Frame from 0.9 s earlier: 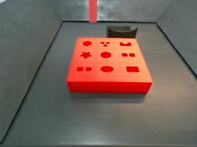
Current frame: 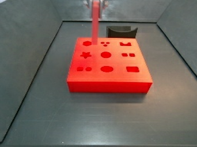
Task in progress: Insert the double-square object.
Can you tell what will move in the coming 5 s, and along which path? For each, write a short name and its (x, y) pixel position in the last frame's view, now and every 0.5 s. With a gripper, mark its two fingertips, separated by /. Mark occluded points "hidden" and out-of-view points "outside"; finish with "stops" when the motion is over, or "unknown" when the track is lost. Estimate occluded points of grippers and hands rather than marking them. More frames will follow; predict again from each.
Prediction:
red double-square peg: (95, 23) (104, 28) (108, 30) (110, 30) (113, 31) (117, 33) (125, 33) (127, 33) (130, 33) (131, 34) (130, 38)
gripper: (103, 18)/(88, 17) (112, 26)/(100, 24) (115, 26)/(104, 24) (115, 27)/(106, 23) (116, 27)/(110, 23) (118, 30)/(116, 25) (125, 30)/(125, 25) (127, 30)/(127, 25) (132, 29)/(131, 24) (131, 31)/(130, 25) (132, 35)/(129, 30)

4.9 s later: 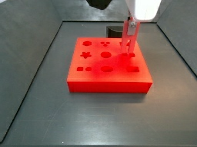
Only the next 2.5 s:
red double-square peg: (130, 37) (132, 39) (132, 41) (131, 43) (129, 49) (127, 54)
gripper: (131, 35)/(129, 29) (134, 37)/(131, 31) (131, 39)/(129, 33) (133, 41)/(131, 35) (130, 49)/(128, 42) (128, 53)/(127, 47)

